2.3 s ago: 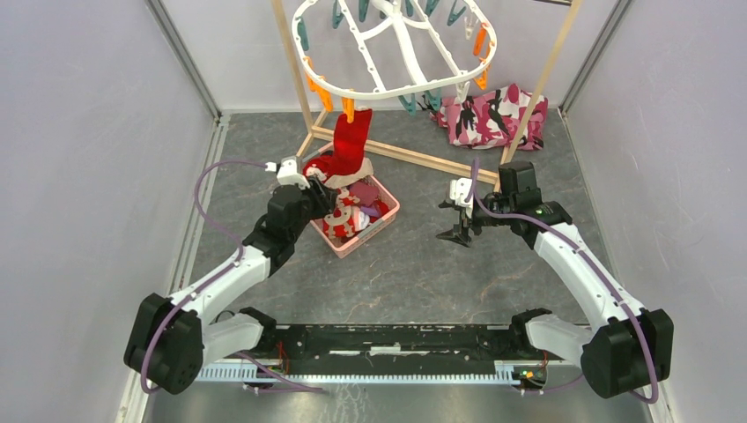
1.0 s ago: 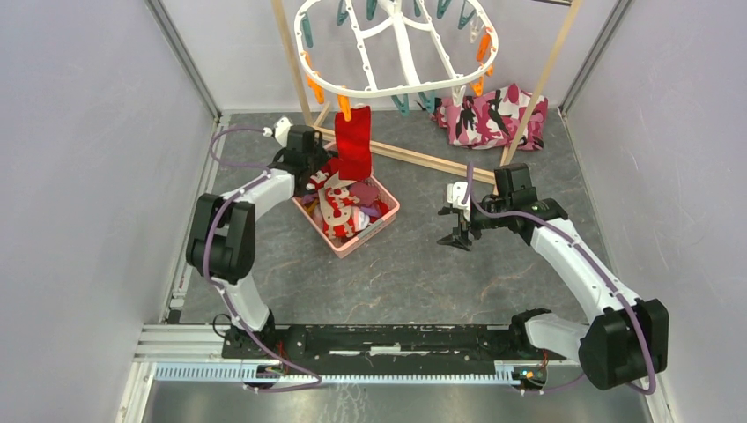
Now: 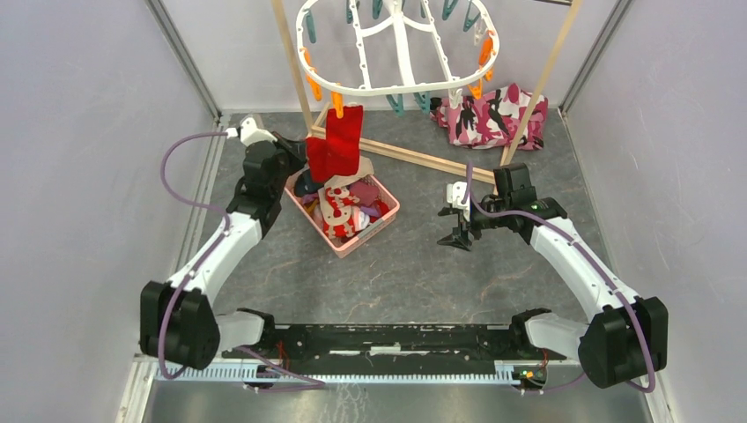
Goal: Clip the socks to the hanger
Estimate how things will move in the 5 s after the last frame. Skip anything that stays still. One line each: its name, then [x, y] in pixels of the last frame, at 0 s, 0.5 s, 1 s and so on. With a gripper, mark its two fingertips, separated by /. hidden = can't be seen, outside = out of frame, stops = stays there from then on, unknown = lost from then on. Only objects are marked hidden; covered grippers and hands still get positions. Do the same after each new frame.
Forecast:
red Santa sock with white pompom: [319, 159] [325, 189] [369, 240] [400, 267] [408, 253] [414, 241] [416, 241] [416, 240] [414, 233] [413, 240] [411, 247]
red sock: [343, 140] [343, 133] [341, 131] [338, 131] stops
robot's left gripper: [303, 143]/[303, 143] [299, 160]/[299, 160] [357, 209]/[357, 209] [399, 246]/[399, 246] [410, 241]/[410, 241] [390, 225]/[405, 240] [386, 228]/[400, 221] [399, 223]/[413, 217] [418, 224]/[418, 224] [396, 250]/[396, 250] [405, 247]/[405, 247]
robot's right gripper: [438, 242]/[438, 215] [438, 242]/[438, 215] [436, 250]/[433, 220] [431, 260]/[422, 228] [422, 260]/[417, 244] [422, 243]/[422, 243] [425, 237]/[425, 237] [423, 242]/[423, 242] [423, 245]/[423, 244] [424, 261]/[418, 243] [422, 264]/[414, 237]

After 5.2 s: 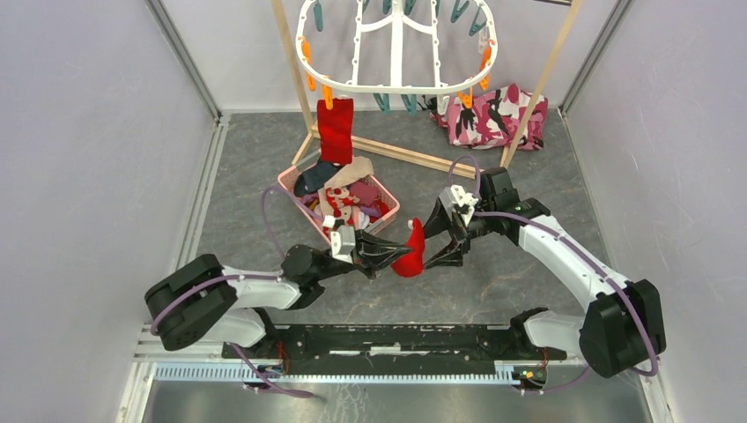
red Santa sock with white pompom: [410, 251] [410, 253] [411, 255] [423, 239] [414, 243] [405, 248] [410, 250] [415, 258] [416, 258] [416, 249] [419, 246]
robot's left gripper: [413, 247]/[413, 247] [411, 250]/[411, 250] [404, 243]/[408, 259] [416, 228]/[425, 245] [426, 243]/[426, 243] [408, 249]/[408, 249] [413, 252]/[413, 252] [418, 263]/[418, 263] [419, 259]/[419, 259] [414, 252]/[414, 252] [412, 251]/[412, 251]
robot's right gripper: [423, 265]/[413, 241] [422, 253]/[419, 243] [423, 243]/[423, 243] [428, 232]/[428, 232] [429, 232]/[429, 232] [426, 251]/[422, 229] [423, 267]/[412, 235] [426, 265]/[416, 233] [421, 260]/[415, 244] [421, 256]/[416, 240] [421, 248]/[419, 240]

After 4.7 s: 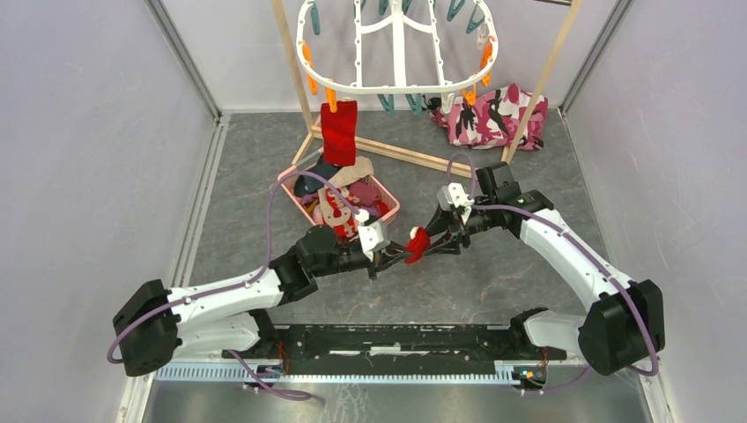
robot's left gripper: [413, 252]/[413, 252] [410, 249]/[410, 249] [399, 235]/[406, 245] [372, 213]/[394, 234] [362, 176]/[388, 193] [366, 141]/[390, 154] [374, 115]/[397, 124] [377, 101]/[401, 107] [376, 89]/[400, 94] stops
robot's right gripper: [422, 253]/[417, 239] [421, 244]/[420, 239] [421, 240]/[421, 240] [427, 234]/[427, 234] stops

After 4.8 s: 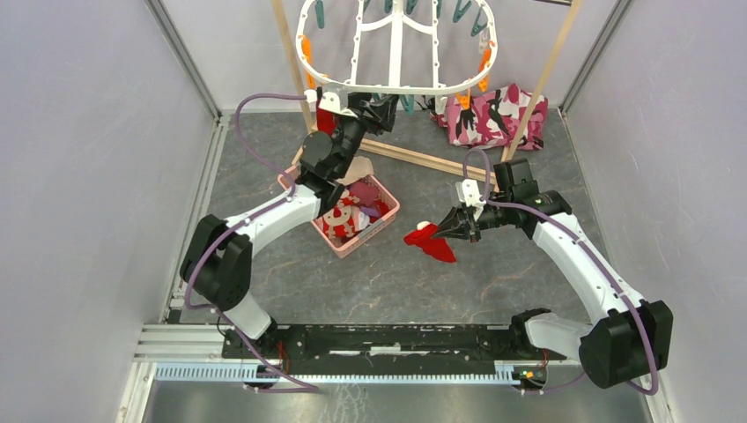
red Santa sock with white pompom: [430, 242] [430, 242] [430, 242] [430, 242] [421, 194] [412, 159] [414, 137] stops
robot's right gripper: [430, 234]/[430, 234] [430, 234]/[430, 234] [430, 234]/[430, 234] [430, 234]/[430, 234] [426, 193]/[426, 193] [411, 141]/[411, 141] [419, 124]/[419, 124] [416, 126]/[416, 126] [411, 126]/[411, 126] [412, 117]/[412, 117] [415, 116]/[415, 116]

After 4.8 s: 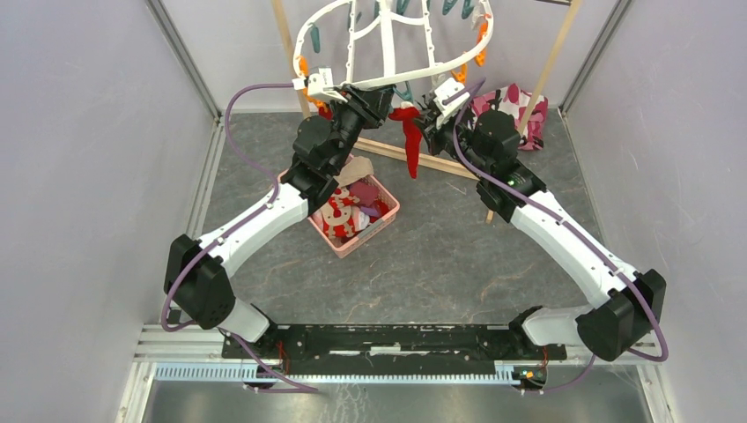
red Santa sock with white pompom: [409, 137] [409, 135] [409, 133] [410, 132] [413, 132] [415, 140] [417, 153] [419, 166] [416, 153] [413, 138] [414, 133]
robot's right gripper: [414, 116]/[414, 116] [416, 115]/[416, 115] [413, 116]/[413, 116] [409, 115]/[409, 115] [412, 116]/[412, 116] [410, 125]/[410, 125] [413, 157]/[413, 157] [420, 150]/[420, 150] [420, 134]/[420, 134] [417, 117]/[417, 117] [421, 115]/[421, 115]

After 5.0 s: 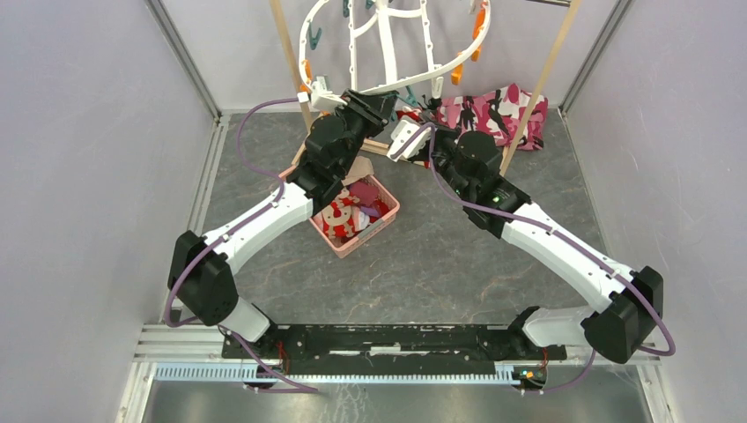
red Santa sock with white pompom: [414, 133] [412, 136] [412, 137] [410, 139] [409, 140] [415, 158] [420, 167] [424, 166] [429, 160] [433, 146] [430, 137]
robot's right gripper: [420, 114]/[420, 114] [413, 116]/[413, 116] [411, 118]/[411, 118] [408, 119]/[408, 119] [410, 119]/[410, 119] [413, 128]/[413, 128] [424, 164]/[424, 164] [431, 156]/[431, 156] [430, 163]/[430, 163] [445, 135]/[445, 135] [435, 137]/[435, 137]

